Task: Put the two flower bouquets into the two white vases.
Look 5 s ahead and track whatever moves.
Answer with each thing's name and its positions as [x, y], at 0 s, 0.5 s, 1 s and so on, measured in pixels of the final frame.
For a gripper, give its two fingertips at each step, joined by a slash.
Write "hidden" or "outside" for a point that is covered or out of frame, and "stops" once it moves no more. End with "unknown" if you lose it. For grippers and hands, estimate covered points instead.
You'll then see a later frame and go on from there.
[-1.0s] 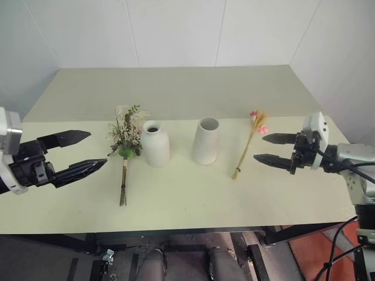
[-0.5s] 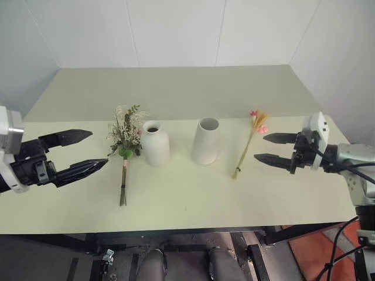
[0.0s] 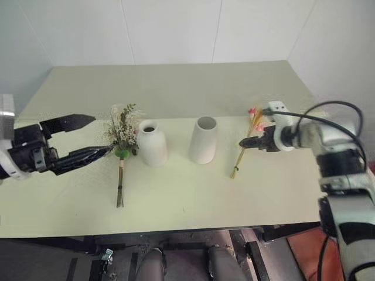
wheat bouquet with pink flowers: [248, 138] [247, 139] [262, 95] [238, 30] [217, 40] [198, 80] [198, 80] [197, 80] [197, 80] [203, 80] [203, 80]
rose and white flower bouquet: [122, 144] [121, 145] [121, 145] [119, 145] [121, 145] [121, 145] [122, 144] [122, 144] [122, 149] [83, 56] [92, 19]
left gripper: [96, 118]/[112, 147] [100, 119]/[112, 148] [99, 122]/[112, 152] [98, 122]/[111, 152] [98, 124]/[111, 153] [99, 128]/[112, 155] [110, 144]/[118, 162] [121, 160]/[125, 168] [119, 170]/[121, 174] [93, 101]/[97, 102] [110, 43]/[115, 45]
right gripper: [241, 141]/[239, 145] [243, 139]/[240, 145] [258, 104]/[254, 106] [233, 37]/[230, 39] [215, 48]/[210, 50] [211, 90]/[202, 95] [223, 99]/[220, 113] [236, 108]/[238, 132] [241, 114]/[245, 141] [242, 122]/[244, 147] [242, 127]/[241, 152]

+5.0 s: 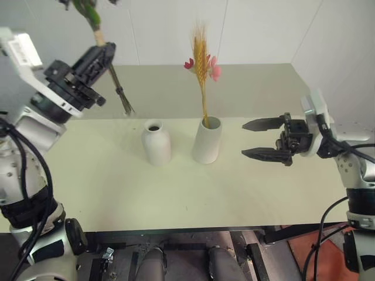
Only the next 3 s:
rose and white flower bouquet: [92, 19] [123, 31] [136, 41] [148, 48] [149, 65] [149, 75] [149, 81]
left gripper: [110, 43]/[115, 45] [135, 63]/[140, 66] [144, 74]/[149, 77] [152, 84]/[158, 87] [121, 101]/[133, 113] [87, 121]/[100, 144] [66, 132]/[80, 162]
right gripper: [242, 127]/[241, 152] [253, 110]/[247, 137] [255, 112]/[249, 138] [255, 115]/[249, 142] [258, 116]/[251, 140] [261, 116]/[254, 140] [263, 117]/[256, 139]

